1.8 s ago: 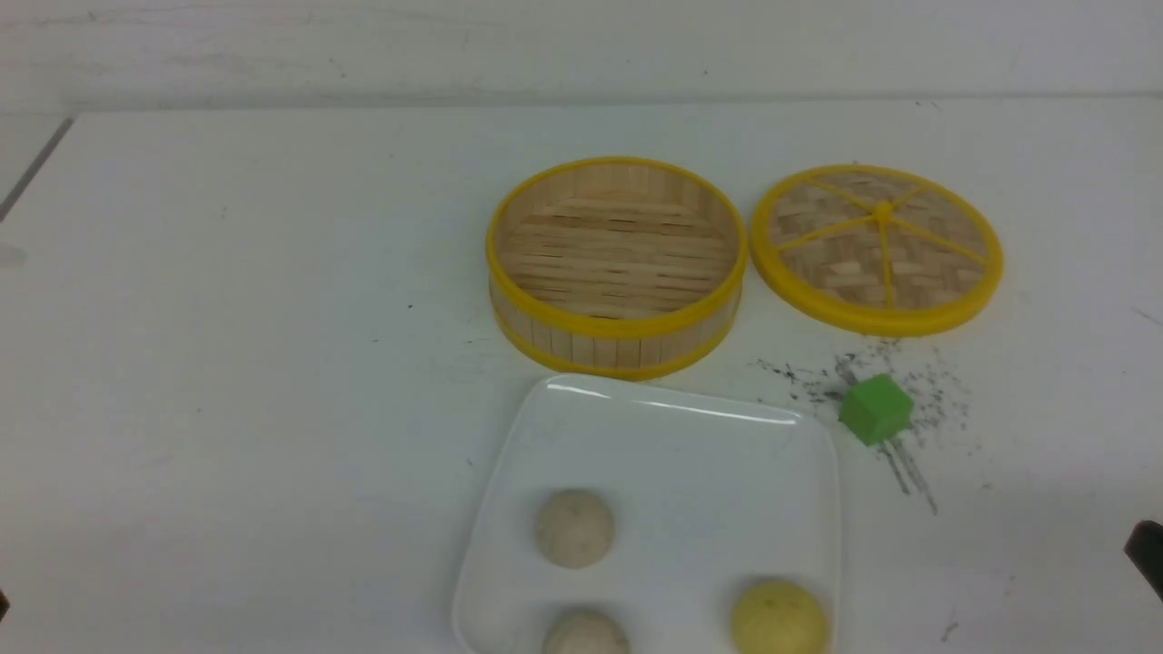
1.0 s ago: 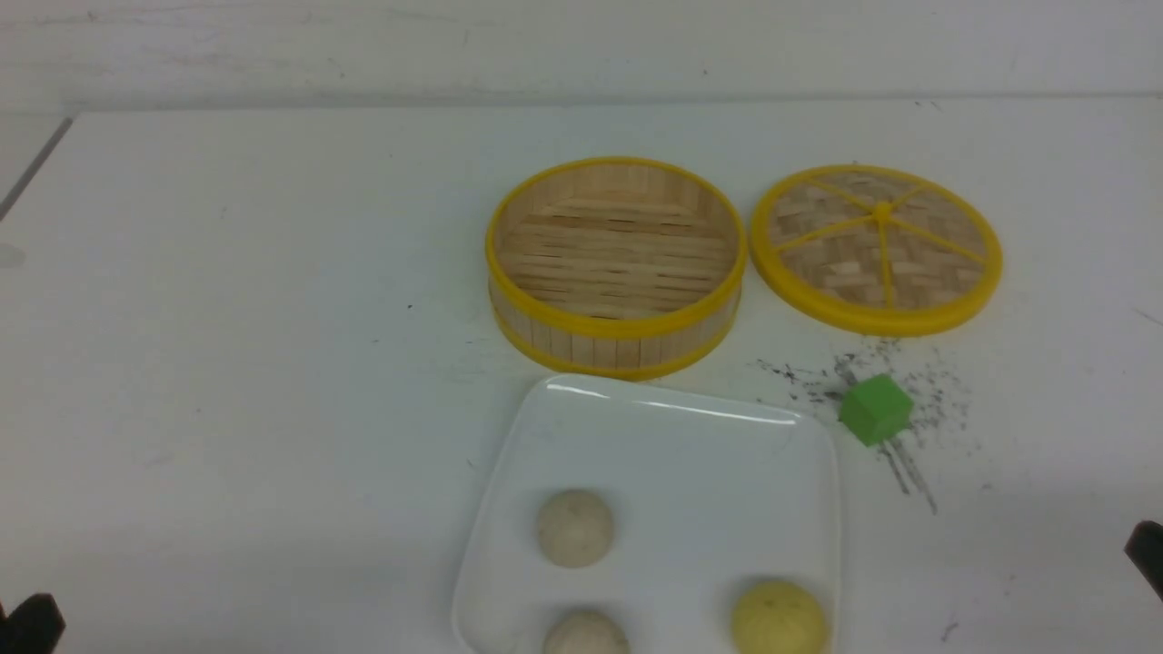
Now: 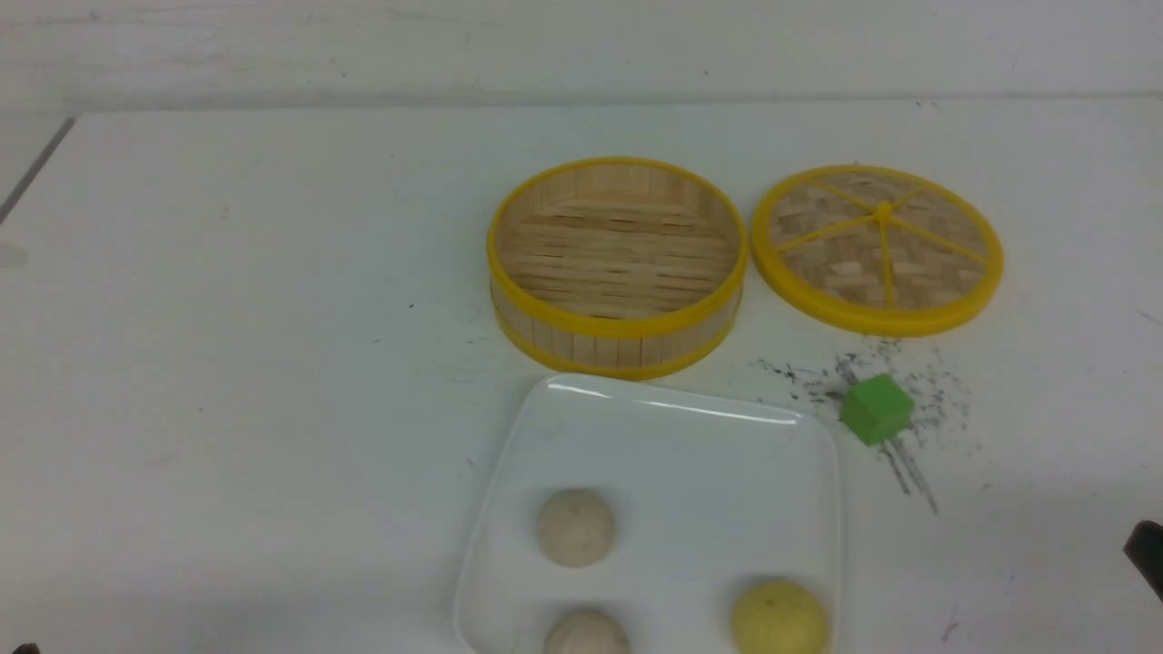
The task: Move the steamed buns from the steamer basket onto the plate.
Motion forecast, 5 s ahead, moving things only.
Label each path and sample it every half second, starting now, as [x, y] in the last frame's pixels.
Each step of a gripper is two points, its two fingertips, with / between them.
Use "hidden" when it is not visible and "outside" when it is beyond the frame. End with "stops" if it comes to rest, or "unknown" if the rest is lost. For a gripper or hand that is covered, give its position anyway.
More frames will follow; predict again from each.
robot's right gripper: [1137, 532]/outside [1137, 532]/outside [1137, 532]/outside [1137, 532]/outside outside outside outside [1154, 545]/outside outside outside outside

